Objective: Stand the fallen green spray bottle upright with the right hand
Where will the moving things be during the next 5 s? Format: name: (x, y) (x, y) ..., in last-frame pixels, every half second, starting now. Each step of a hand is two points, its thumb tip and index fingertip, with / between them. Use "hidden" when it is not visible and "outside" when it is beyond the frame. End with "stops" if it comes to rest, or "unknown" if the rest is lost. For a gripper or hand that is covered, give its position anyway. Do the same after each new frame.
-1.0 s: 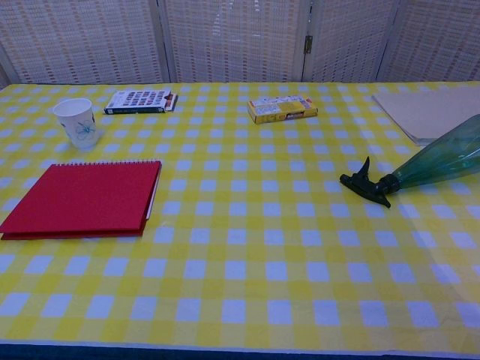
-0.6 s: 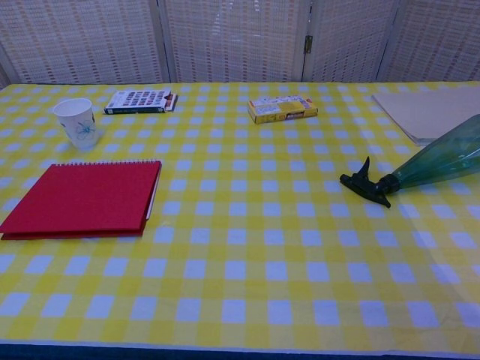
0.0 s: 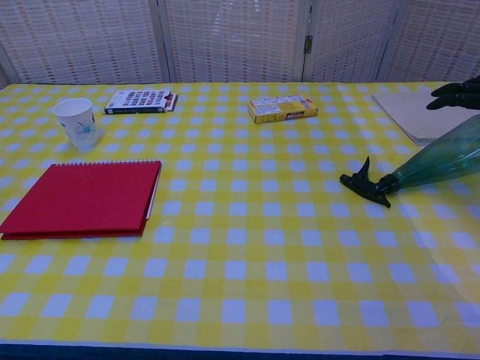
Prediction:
green spray bottle: (445, 158) (445, 158) (445, 158) (429, 141) (393, 109) (376, 78) (368, 86) (372, 101) (379, 106) (395, 108) (404, 109)
right robot hand: (478, 139)/(427, 107) (437, 175)/(382, 140) (432, 184)/(380, 151) (416, 163)/(384, 138) (379, 116)/(374, 87) (387, 30)/(378, 36) (373, 52)/(363, 45) (372, 81)/(365, 65) (380, 87)/(370, 68) (398, 93)/(382, 74) (421, 93)/(401, 77)

